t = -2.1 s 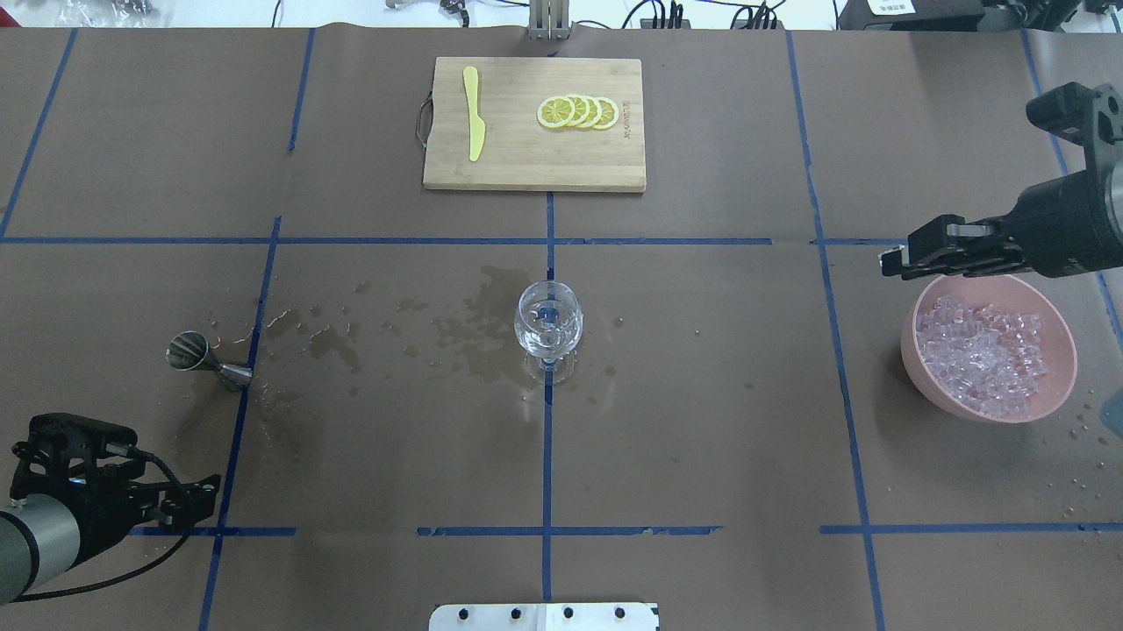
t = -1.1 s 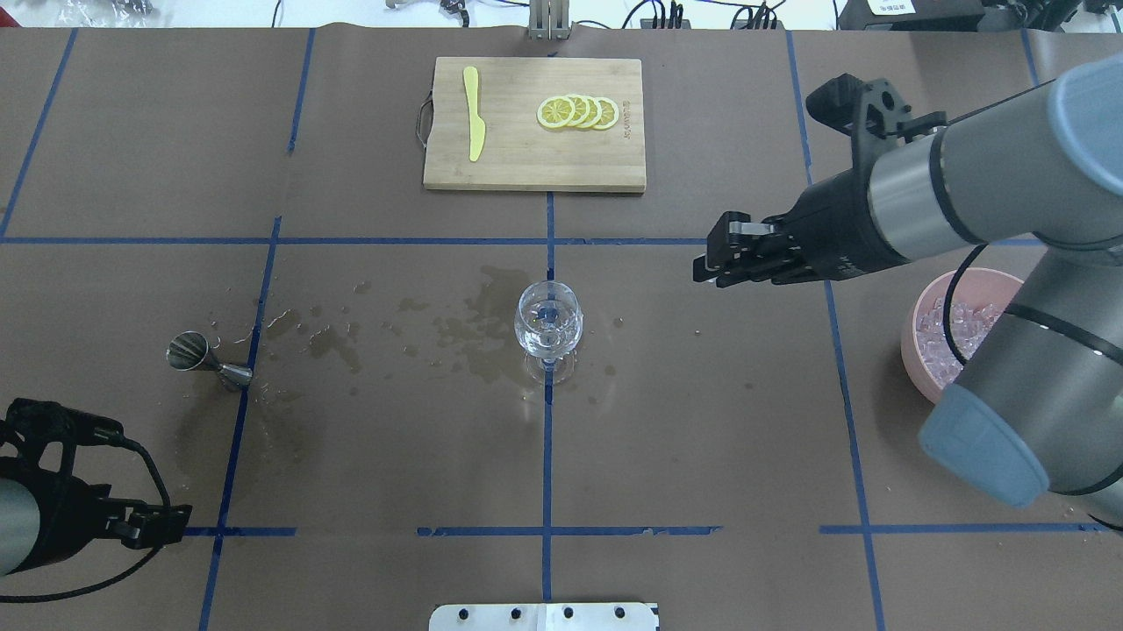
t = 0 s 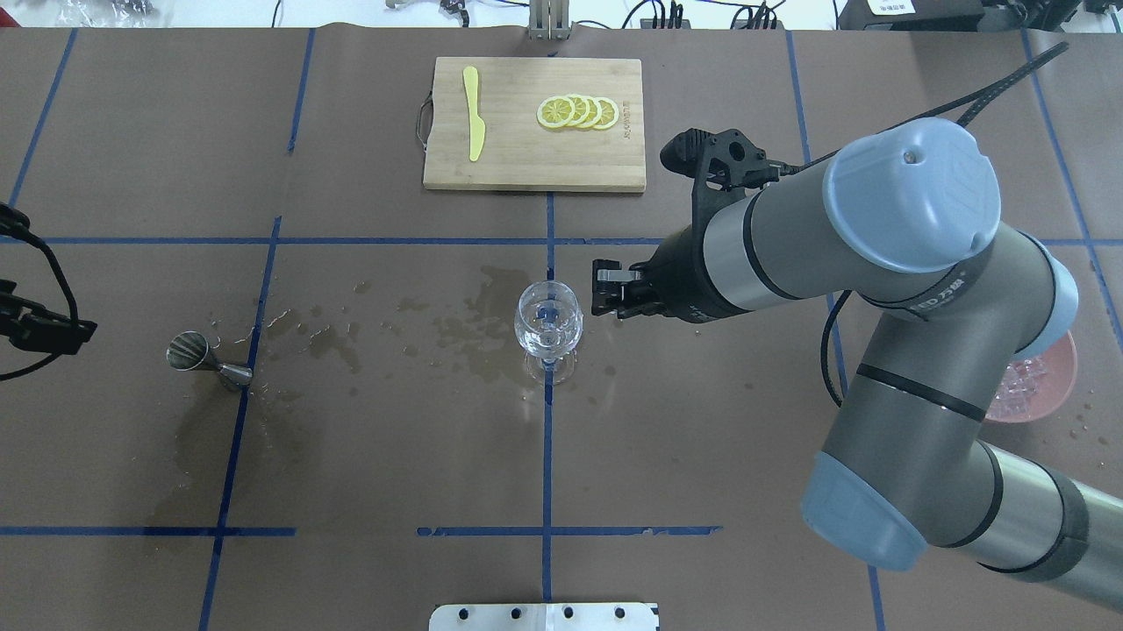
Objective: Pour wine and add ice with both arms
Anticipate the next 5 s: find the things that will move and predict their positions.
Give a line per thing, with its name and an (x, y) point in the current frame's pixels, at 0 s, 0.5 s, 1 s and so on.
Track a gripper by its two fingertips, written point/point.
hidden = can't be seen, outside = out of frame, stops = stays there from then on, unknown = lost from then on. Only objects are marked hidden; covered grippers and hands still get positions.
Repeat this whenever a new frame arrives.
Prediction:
clear ice cube: (597, 307) (555, 312) (540, 310) (532, 305) (529, 303) (546, 323) stops
robot's left gripper: (12, 287)/(86, 327) outside/(14, 270) outside outside outside outside outside outside outside outside outside
robot's right gripper: (596, 305)/(616, 308) (556, 308)/(577, 310) (543, 307)/(564, 309) (538, 303)/(558, 305) (530, 296)/(559, 299) (515, 292)/(575, 299) (523, 272)/(603, 283) (608, 201)/(688, 221) (772, 182)/(849, 183) (919, 205)/(994, 186) (1092, 212)/outside

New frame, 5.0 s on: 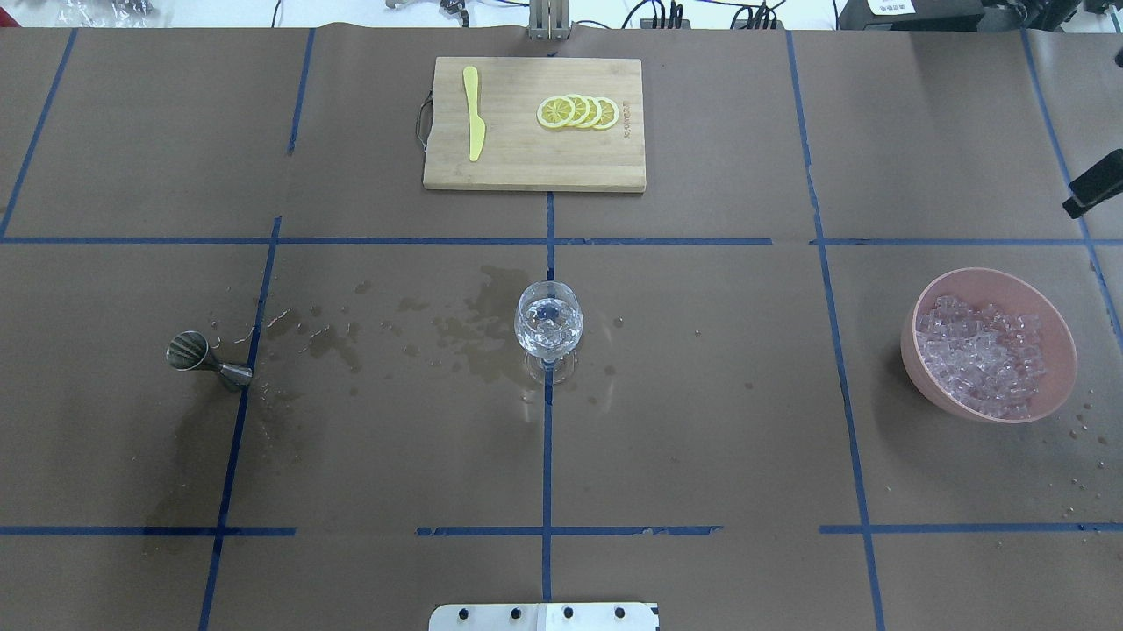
robot's right gripper: (1081, 212)/outside outside outside outside outside stops

